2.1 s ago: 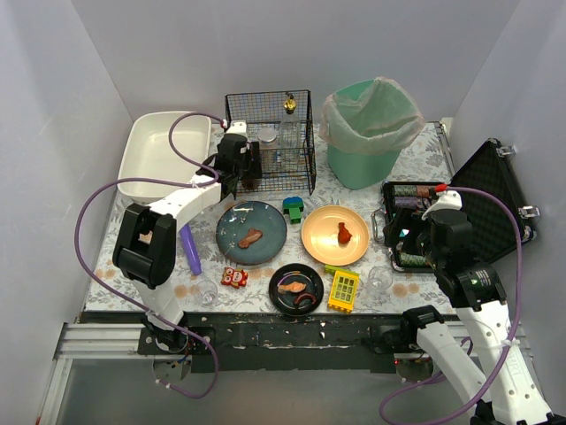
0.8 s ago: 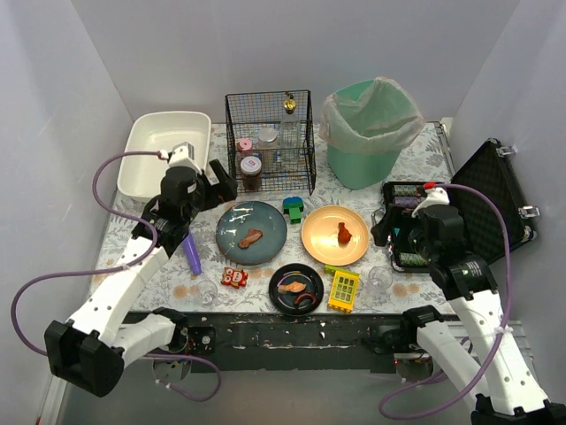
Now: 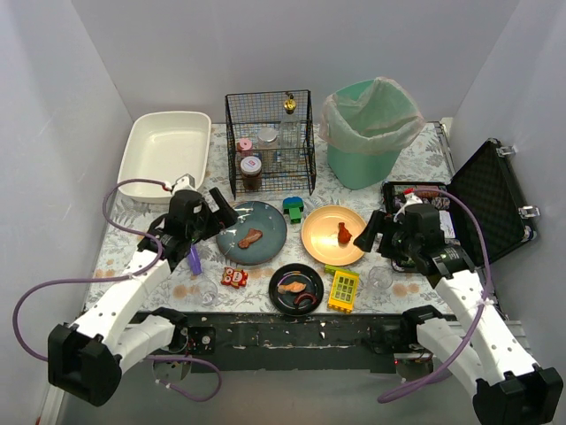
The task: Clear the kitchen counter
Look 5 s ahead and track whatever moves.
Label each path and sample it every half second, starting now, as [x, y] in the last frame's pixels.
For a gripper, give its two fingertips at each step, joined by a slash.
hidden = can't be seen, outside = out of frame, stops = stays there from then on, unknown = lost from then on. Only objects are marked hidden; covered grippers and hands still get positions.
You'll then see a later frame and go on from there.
robot's left gripper: [214, 226]/[239, 214] [216, 237]/[240, 223] [213, 237]/[238, 224] [214, 238]/[238, 225] [213, 239]/[238, 227] [212, 241]/[237, 229] [210, 241]/[235, 229] stops
robot's right gripper: [355, 241]/[379, 247] [328, 250]/[352, 254] [316, 233]/[343, 237] [344, 233]/[376, 237] [335, 240]/[367, 238] [299, 233]/[326, 232] [297, 223]/[324, 224] [313, 211]/[336, 212] [320, 201]/[346, 200] [274, 223]/[293, 221] [276, 231]/[290, 231]

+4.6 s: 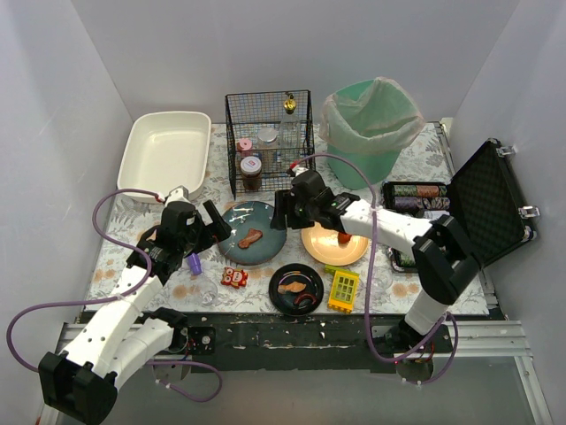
blue-grey plate: [251, 233] [251, 233] [251, 233] [245, 233] [240, 237] [255, 256] [264, 261] [270, 251] [275, 239] stops
brown meat slice: [250, 238] [250, 238] [250, 238] [244, 238] [240, 243] [255, 262] [265, 266] [270, 257] [274, 245] stops
red owl toy: [234, 278] [234, 278] [234, 278] [234, 278] [235, 281] [239, 298] stops
robot's left gripper: [206, 240]/[232, 227] [206, 240]/[232, 228] [206, 240]/[232, 228] [207, 241]/[233, 228] [206, 237]/[231, 225] [205, 235]/[230, 221] [205, 234]/[230, 221] [211, 233]/[234, 220] [225, 230]/[245, 219] [239, 230]/[251, 225] [247, 232]/[251, 230]
robot's right gripper: [272, 224]/[290, 223] [276, 231]/[290, 232] [271, 235]/[286, 237] [271, 234]/[279, 236] [267, 232]/[267, 232] [284, 251]/[284, 251] [295, 256]/[295, 256] [301, 247]/[301, 247] [307, 238]/[307, 238] stops

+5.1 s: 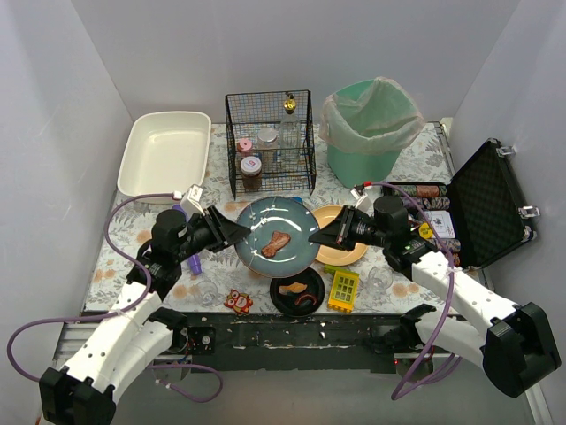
blue-grey plate: [278, 237] [278, 236] [278, 236] [278, 237] [280, 241] [272, 243] [250, 223] [224, 207] [203, 186] [181, 162] [171, 152]
brown meat slice: [276, 243] [277, 243] [277, 242] [277, 243] [279, 247] [271, 249] [251, 229] [226, 213] [207, 193] [184, 167] [176, 157]
robot's left gripper: [248, 232]/[251, 230] [249, 233]/[253, 231] [252, 231]/[252, 231] [253, 232]/[253, 232] [254, 234]/[254, 234] [247, 238]/[247, 237] [226, 220]/[226, 220] [200, 211]/[200, 211] [181, 193]/[181, 193] [159, 171]/[159, 171] [153, 163]/[153, 163]
robot's right gripper: [311, 237]/[311, 237] [311, 237]/[311, 237] [311, 237]/[311, 237] [312, 238]/[312, 238] [311, 234]/[318, 239] [327, 221]/[340, 227] [336, 224]/[350, 230] [334, 230]/[348, 235] [330, 241]/[342, 245] [326, 241]/[338, 245] [326, 240]/[337, 244]

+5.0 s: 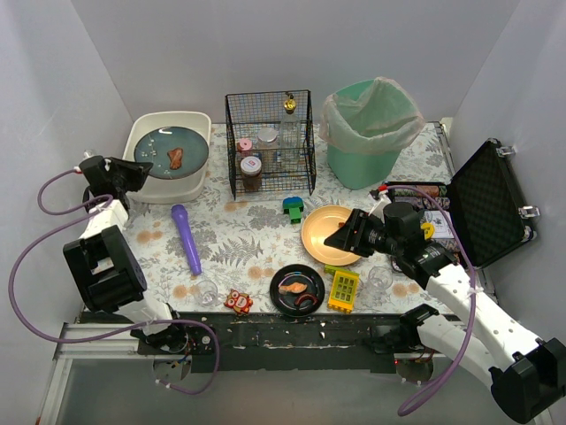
blue-grey plate: [172, 153] [174, 134] [224, 100] [300, 87] [341, 88] [360, 85] [361, 82] [372, 87] [376, 88] [338, 87] [272, 90]
brown meat slice: [176, 158] [178, 141] [228, 108] [301, 96] [341, 96] [359, 93] [360, 90] hidden hidden hidden hidden
robot's left gripper: [152, 163]/[153, 162] [148, 146]/[148, 146] [205, 107]/[205, 107] [278, 84]/[278, 83] [322, 93]/[322, 93] [342, 89]/[342, 89] [336, 77]/[336, 77] [349, 92]/[349, 92] [356, 86]/[357, 86] [352, 77]/[352, 77] [288, 42]/[289, 42]
robot's right gripper: [326, 240]/[337, 244] [328, 242]/[339, 245] [333, 245]/[343, 248] [339, 247]/[349, 251] [342, 247]/[352, 251] [343, 249]/[353, 253] [344, 250]/[354, 254] [345, 254]/[354, 258] stops

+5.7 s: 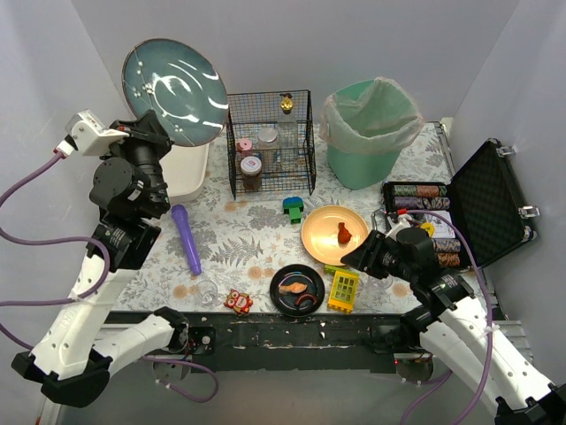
blue-grey plate: [175, 93] [167, 110] [155, 136] [156, 152] [165, 161] [166, 158] [169, 157] stops
robot's left gripper: [152, 107]/[152, 107] [152, 121]/[153, 120] [123, 146]/[124, 146] [139, 162]/[139, 162] [149, 174]/[149, 173] [147, 165]/[148, 165] [154, 165]/[157, 158] [153, 172]/[160, 157] [147, 175]/[158, 154] [130, 154]/[142, 130] [184, 166]/[203, 148]
robot's right gripper: [342, 258]/[352, 263] [344, 260]/[354, 264] [344, 261]/[354, 265] [341, 264]/[352, 269] [338, 264]/[348, 269] [335, 263]/[345, 269] [335, 264]/[345, 269] [335, 264]/[345, 269] [335, 260]/[344, 265] [342, 252]/[353, 256] [347, 248]/[360, 251]

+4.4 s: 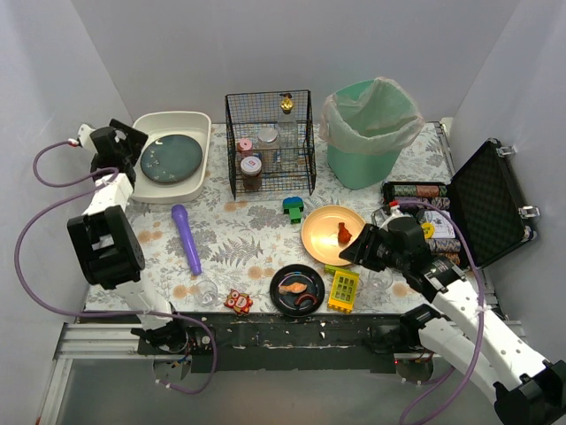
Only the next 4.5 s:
orange plate: [335, 236] [335, 236] [335, 236] [335, 236] [335, 236] [334, 235] [327, 235] [330, 217] [334, 179] [356, 134]
red chicken drumstick: [344, 234] [344, 234] [344, 234] [344, 234] [344, 234] [342, 233] [335, 231] [338, 214] [343, 177] [367, 134]
robot's left gripper: [130, 156]/[142, 132] [170, 161]/[188, 141] [206, 200]/[227, 184] [214, 223]/[233, 209] [213, 222]/[232, 209] [212, 226]/[231, 212] [215, 228]/[234, 214] [223, 228]/[241, 216] [222, 229]/[241, 218] [221, 235]/[240, 223]
robot's right gripper: [341, 253]/[351, 257] [347, 248]/[359, 252] [349, 250]/[363, 254] [350, 253]/[364, 258] [354, 256]/[365, 260] [354, 252]/[362, 256] [356, 246]/[356, 246] [361, 231]/[361, 231] [361, 198]/[361, 198] [377, 160]/[377, 160]

